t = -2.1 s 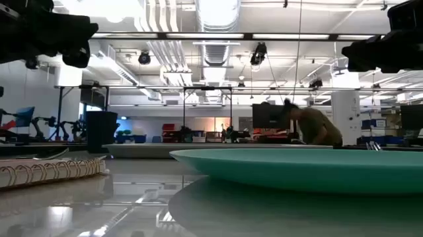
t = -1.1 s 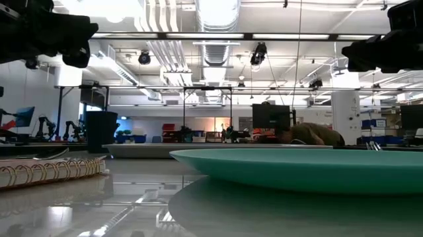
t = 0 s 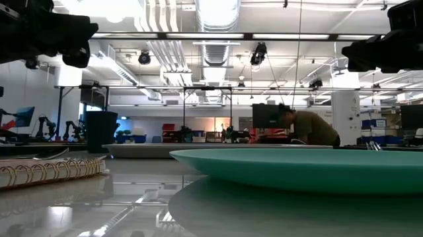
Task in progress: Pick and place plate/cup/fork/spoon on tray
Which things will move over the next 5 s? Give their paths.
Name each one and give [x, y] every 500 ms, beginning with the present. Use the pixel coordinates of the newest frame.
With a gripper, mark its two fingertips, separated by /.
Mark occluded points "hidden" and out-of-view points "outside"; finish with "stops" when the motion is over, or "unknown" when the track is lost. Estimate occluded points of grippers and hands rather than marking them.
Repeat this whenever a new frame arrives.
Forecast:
robot's left gripper: [95, 29]/[88, 25] [95, 28]/[88, 23] outside outside [101, 0]/outside [121, 18]/[119, 11] [118, 14]/[116, 8] [114, 10]/[112, 3] stops
robot's right gripper: [345, 64]/[344, 64] [344, 62]/[344, 62] [343, 19]/[342, 19] [328, 42]/[328, 42] [313, 46]/[313, 46] [282, 55]/[281, 55] [262, 86]/[262, 86] [245, 106]/[245, 107] [229, 127]/[229, 128] [237, 136]/[233, 138] [248, 150]/[244, 150]

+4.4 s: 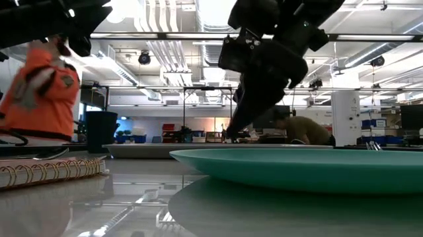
teal plate: [324, 170] [324, 170] [324, 170] [321, 170] [314, 172] [298, 166] [269, 150] [240, 139] [209, 134] [190, 134] [188, 138]
robot's left gripper: [113, 9]/[111, 2] [113, 9]/[111, 2] [113, 9]/[111, 2] [113, 8]/[111, 2] [113, 8]/[110, 1] [113, 8]/[110, 1] [111, 6]/outside [111, 5]/outside [109, 2]/outside stops
robot's right gripper: [233, 132]/[231, 134] [245, 146]/[241, 147] [251, 152]/[247, 153] [255, 157]/[252, 157] [255, 155]/[254, 156] [256, 149]/[256, 149] [245, 116]/[245, 116] [219, 79]/[219, 79] [221, 101]/[221, 101] [222, 120]/[222, 120] [220, 131]/[220, 131]

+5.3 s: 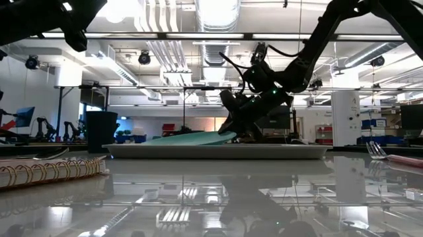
robot's left gripper: [107, 1]/outside [107, 0]/outside outside [108, 4]/outside [113, 14]/[112, 8] [117, 20]/[116, 13] [124, 29]/[124, 22] [116, 18]/[116, 12] [112, 16]/[113, 11] [109, 16]/[110, 12] [110, 20]/[112, 16]
robot's right gripper: [220, 133]/[220, 133] [221, 135]/[223, 136] [217, 129]/[223, 135] [223, 82]/[227, 89] [256, 50]/[253, 58] [290, 53]/[286, 60] [299, 77]/[297, 85] [371, 100]/[373, 107] outside [394, 135]/[418, 133] [390, 151]/[416, 150]

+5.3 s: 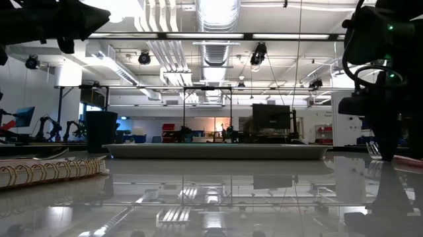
fork with pink handle: [399, 157] [399, 156] [393, 137] [346, 119] [275, 110] [275, 129] [282, 136] [284, 140] [286, 144] stops
robot's left gripper: [109, 18]/[111, 15] [109, 18]/[110, 14] [108, 17]/[110, 14] [108, 16]/[109, 12] [107, 15]/[108, 11] [107, 15]/[108, 11] [107, 15]/[108, 11] [107, 14]/[108, 11] [107, 15]/[108, 11] [107, 15]/[108, 11] [109, 9]/[110, 4]
robot's right gripper: [395, 164]/[419, 164] [410, 164]/[413, 164] [409, 138]/[412, 138] [340, 110]/[343, 110] [272, 113]/[274, 113] [274, 132]/[276, 132] [280, 138]/[282, 138] [284, 148]/[286, 148] [282, 152]/[288, 152] [270, 130]/[283, 131] [262, 99]/[270, 102]

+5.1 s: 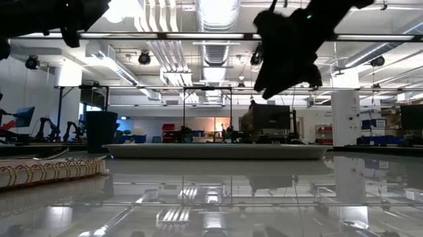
metal spoon: [34, 157] [34, 157] [34, 157] [34, 157] [34, 157] [34, 152] [35, 148] [57, 139] [105, 111] [153, 83] [186, 89]
robot's left gripper: [111, 6]/[112, 1] [143, 39]/[144, 34] [74, 110]/[76, 107] [61, 136]/[65, 133] [56, 150]/[61, 148] [58, 157]/[62, 155] [62, 154]/[62, 154] [78, 126]/[78, 126] [113, 65]/[113, 65] [149, 43]/[149, 43] [171, 67]/[171, 67]
robot's right gripper: [257, 90]/[264, 96] [265, 60]/[266, 67] [279, 61]/[279, 67] [280, 64]/[280, 70] [280, 64]/[280, 70] [280, 64]/[280, 70] [280, 64]/[280, 70] [280, 64]/[280, 70] [280, 63]/[280, 70] [259, 60]/[262, 74] [216, 54]/[225, 63]

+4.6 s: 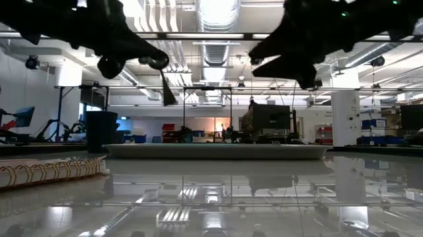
metal spoon: [163, 77] [192, 92] [204, 76] [205, 71] [207, 69] [209, 68] [209, 69] [207, 70] [218, 83] [234, 104] [247, 120]
robot's left gripper: [156, 49]/[156, 49] [176, 64]/[176, 64] [185, 46]/[185, 46] [185, 43]/[185, 43] [185, 39]/[185, 39] [186, 37]/[186, 37] [185, 37]/[185, 37] [185, 39]/[185, 38] [181, 37]/[185, 30] [164, 19]/[168, 16] [151, 29]/[154, 28]
robot's right gripper: [249, 57]/[253, 71] [210, 59]/[220, 65] [199, 73]/[209, 73] [206, 72]/[208, 72] [206, 73]/[207, 73] [203, 74]/[209, 74] [204, 75]/[204, 75] [202, 77]/[202, 77] [209, 84]/[209, 85] [228, 113]/[228, 113] [250, 130]/[250, 131]

